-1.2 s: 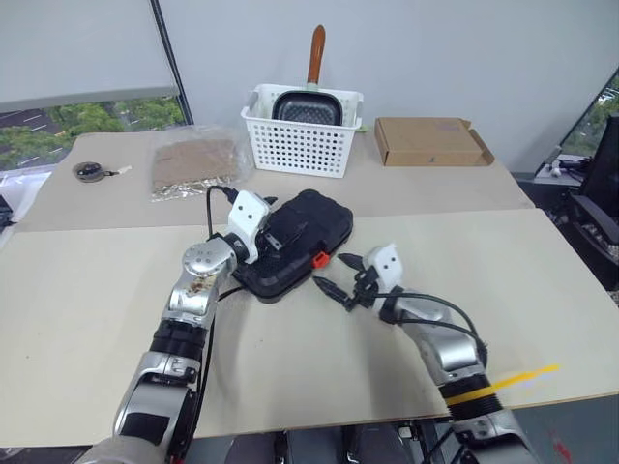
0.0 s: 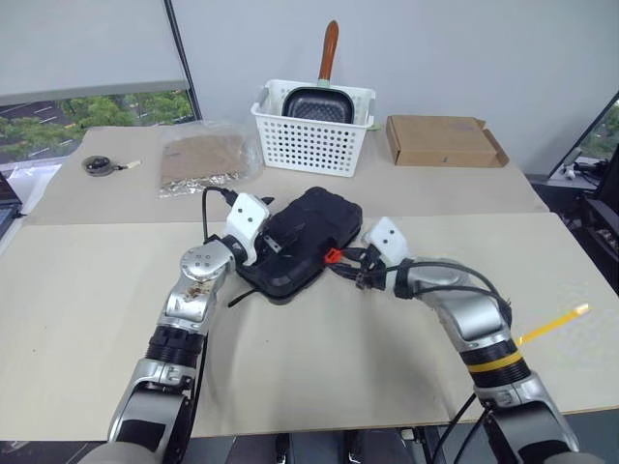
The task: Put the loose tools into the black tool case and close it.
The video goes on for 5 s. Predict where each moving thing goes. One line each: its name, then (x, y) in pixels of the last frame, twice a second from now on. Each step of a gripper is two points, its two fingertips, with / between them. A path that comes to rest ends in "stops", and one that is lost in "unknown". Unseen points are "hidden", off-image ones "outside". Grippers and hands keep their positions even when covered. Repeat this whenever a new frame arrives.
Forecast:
left gripper: (275, 198)/(305, 224) (275, 196)/(306, 223) (277, 197)/(309, 224) (283, 202)/(313, 230) (289, 207)/(316, 237) (293, 208)/(319, 239) (296, 210)/(321, 240) (301, 213)/(325, 243) (302, 215)/(326, 245) (301, 214)/(325, 245) (297, 212)/(323, 243)
right gripper: (338, 251)/(326, 264) (341, 245)/(330, 258) (341, 239)/(331, 253) (343, 238)/(332, 255) (346, 242)/(331, 263) (348, 253)/(334, 271) (341, 254)/(330, 267) (338, 252)/(328, 265) (336, 249)/(326, 263) (337, 250)/(329, 262) (336, 254)/(333, 260)

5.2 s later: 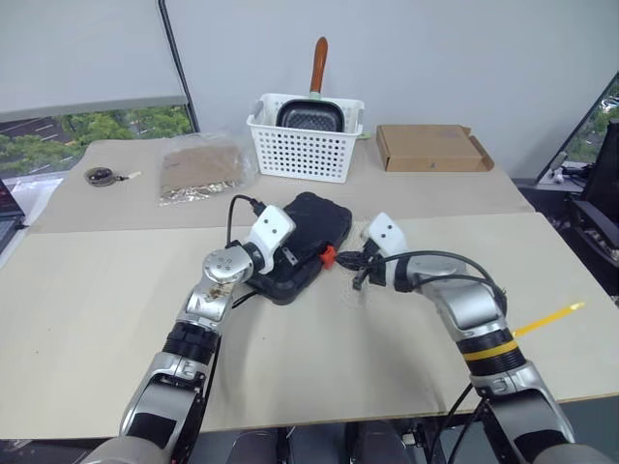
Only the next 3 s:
left gripper: (295, 212)/(322, 243) (288, 209)/(317, 237) (280, 206)/(311, 231) (277, 207)/(308, 231) (275, 208)/(306, 231) (250, 216)/(282, 235) (202, 284)/(234, 299)
right gripper: (336, 255)/(335, 259) (332, 260)/(331, 262) (334, 261)/(333, 263) (328, 262)/(327, 264) (323, 261)/(322, 264) (345, 270)/(341, 277) (389, 269)/(372, 292)

